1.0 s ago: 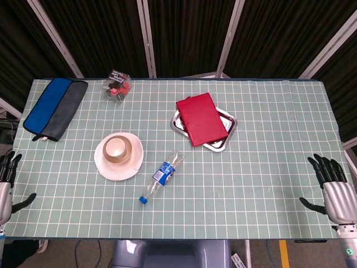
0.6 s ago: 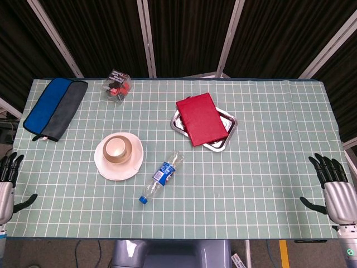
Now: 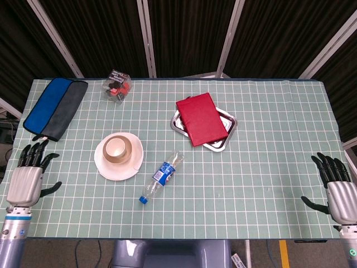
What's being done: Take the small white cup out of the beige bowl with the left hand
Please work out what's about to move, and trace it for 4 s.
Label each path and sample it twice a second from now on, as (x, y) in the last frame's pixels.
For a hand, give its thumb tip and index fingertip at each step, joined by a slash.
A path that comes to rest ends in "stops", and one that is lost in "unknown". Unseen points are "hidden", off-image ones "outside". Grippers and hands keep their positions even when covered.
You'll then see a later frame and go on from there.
small white cup: (115, 147) (115, 147) (115, 147) (115, 146) (117, 150) (114, 169) (120, 184) (124, 186) (123, 185)
left robot hand: (60, 183)/(58, 155) (88, 166)/(88, 152) (105, 159)/(106, 147) (108, 158)/(110, 151) (111, 160)/(113, 156) (107, 180)/(109, 176) (112, 193)/(114, 189) (116, 194)/(118, 192) (116, 194)/(123, 182)
right robot hand: (302, 197)/(312, 156) (305, 197)/(316, 156) (306, 195)/(319, 155) (306, 195)/(319, 155) (306, 195)/(319, 155) (305, 197)/(317, 155) stops

